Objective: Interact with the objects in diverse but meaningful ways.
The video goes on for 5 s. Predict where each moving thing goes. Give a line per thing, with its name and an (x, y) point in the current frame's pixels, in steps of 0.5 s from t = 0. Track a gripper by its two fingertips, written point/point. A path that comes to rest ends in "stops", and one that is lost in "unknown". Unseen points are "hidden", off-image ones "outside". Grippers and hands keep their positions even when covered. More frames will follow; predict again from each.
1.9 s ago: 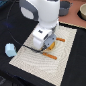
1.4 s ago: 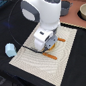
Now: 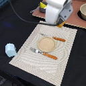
orange toy bread loaf: (57, 22) (50, 24) (42, 26) (34, 31) (30, 36) (30, 38) (31, 39) stops
gripper: (56, 22)/(60, 17) (48, 18)/(53, 13) (41, 22)/(46, 18) (33, 31)/(38, 27) (27, 36)/(32, 33) (27, 37)/(35, 33) (27, 36)/(37, 30) (19, 29)/(32, 24) (10, 33)/(23, 28) (8, 39)/(18, 30) (11, 38)/(14, 28)

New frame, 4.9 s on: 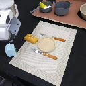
light blue milk carton: (11, 50) (11, 50) (11, 50) (11, 50) (11, 50) (11, 50) (12, 50) (12, 50) (13, 48) (19, 41) (31, 33)
gripper: (10, 38)/(15, 28) (9, 40)/(9, 30) (8, 45)/(6, 35) (8, 48)/(7, 38) (9, 52)/(7, 41) (12, 53)/(10, 43) (13, 52)/(12, 45) (13, 52)/(12, 45) (14, 49)/(13, 41) (21, 41)/(19, 34) (34, 32)/(31, 26)

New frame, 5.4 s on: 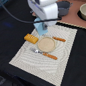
light blue milk carton: (41, 26) (47, 22) (52, 20) (55, 23) (55, 27) (54, 27) (60, 22) (59, 22) (57, 24) (56, 27) (56, 28)
gripper: (44, 26)/(39, 21) (51, 22)/(47, 17) (57, 20)/(52, 15) (60, 22)/(56, 18) (59, 26)/(55, 22) (58, 27)/(54, 23) (64, 22)/(60, 18) (67, 17)/(62, 13) (62, 25)/(57, 20) (60, 28)/(56, 23) (60, 28)/(56, 24)

